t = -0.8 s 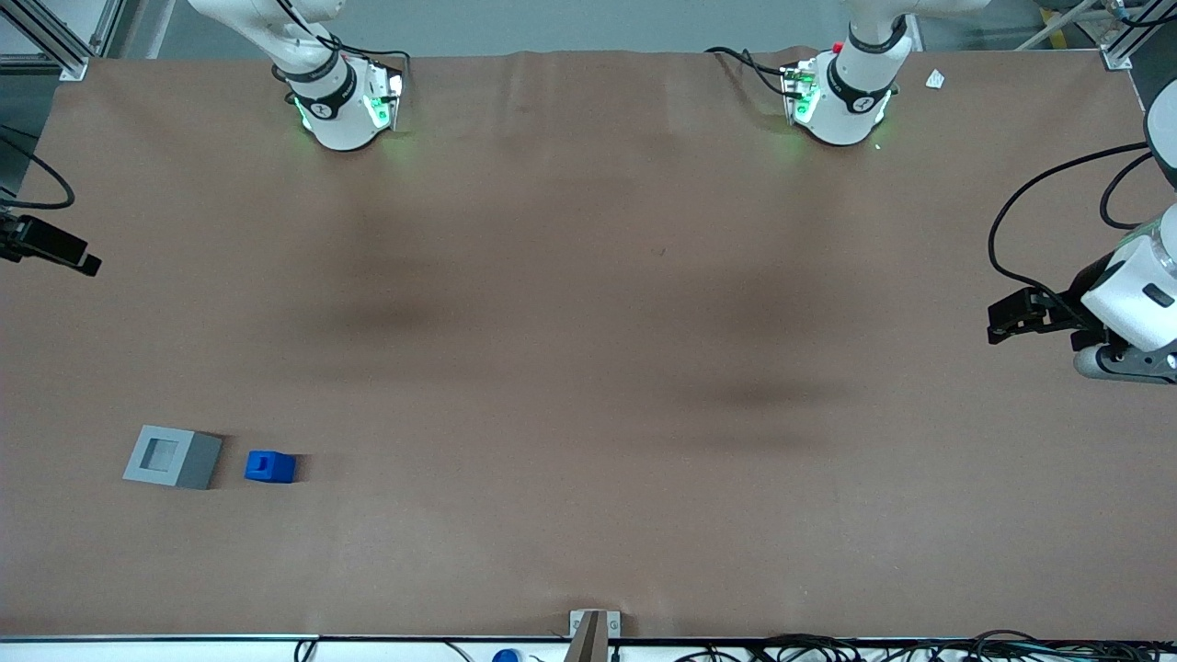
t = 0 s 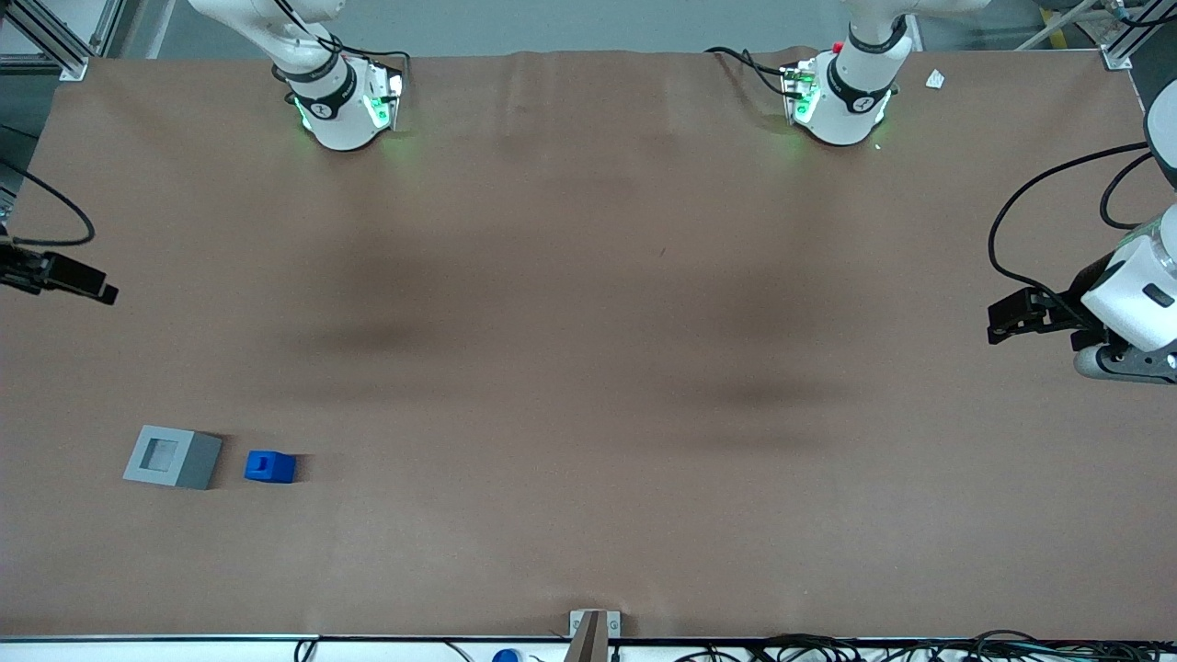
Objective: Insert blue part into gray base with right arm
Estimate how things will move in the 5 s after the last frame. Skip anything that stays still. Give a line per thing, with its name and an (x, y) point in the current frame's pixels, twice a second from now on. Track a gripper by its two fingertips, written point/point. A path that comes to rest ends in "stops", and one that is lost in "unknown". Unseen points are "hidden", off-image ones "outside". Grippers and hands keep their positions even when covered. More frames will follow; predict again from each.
blue block part: (270, 467) (270, 467) (270, 467) (270, 467) (270, 467) (270, 467) (259, 463) (194, 454) (131, 447) (147, 450) (144, 452)
gripper: (47, 289)/(113, 297) (53, 338)/(120, 346) (156, 418)/(210, 429) (232, 447)/(280, 456) (245, 457)/(292, 465) (238, 465)/(286, 465) (250, 468)/(277, 467) (177, 455)/(205, 457) (107, 446)/(136, 448) (128, 451)/(155, 453) (125, 451)/(152, 455)

